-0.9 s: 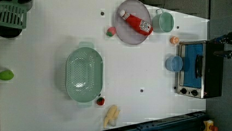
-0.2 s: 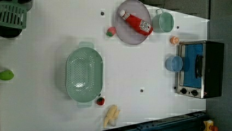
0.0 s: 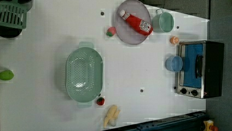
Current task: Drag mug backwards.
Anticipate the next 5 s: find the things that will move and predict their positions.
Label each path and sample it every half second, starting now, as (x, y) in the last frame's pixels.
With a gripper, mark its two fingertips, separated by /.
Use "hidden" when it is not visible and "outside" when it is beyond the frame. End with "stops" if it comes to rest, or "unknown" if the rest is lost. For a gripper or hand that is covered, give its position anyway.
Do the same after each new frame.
green mug: (163, 22) (163, 22) (163, 22) (163, 22) (163, 23) (163, 33) (162, 42) (162, 53) (161, 64) (160, 73) (160, 77)
black robot gripper: outside (173, 25)/(177, 40) (166, 29)/(168, 44) (164, 29)/(165, 42) (162, 31)/(163, 41) (163, 41)/(163, 48) (163, 51)/(163, 56) (162, 62)/(162, 66) (161, 74)/(161, 78) (162, 81)/(163, 87) (166, 78)/(170, 92)

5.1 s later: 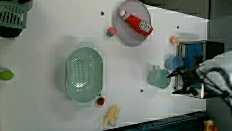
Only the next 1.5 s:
black robot gripper: (167, 77)/(172, 93) (208, 51)/(212, 74) outside (228, 52)/(231, 73)

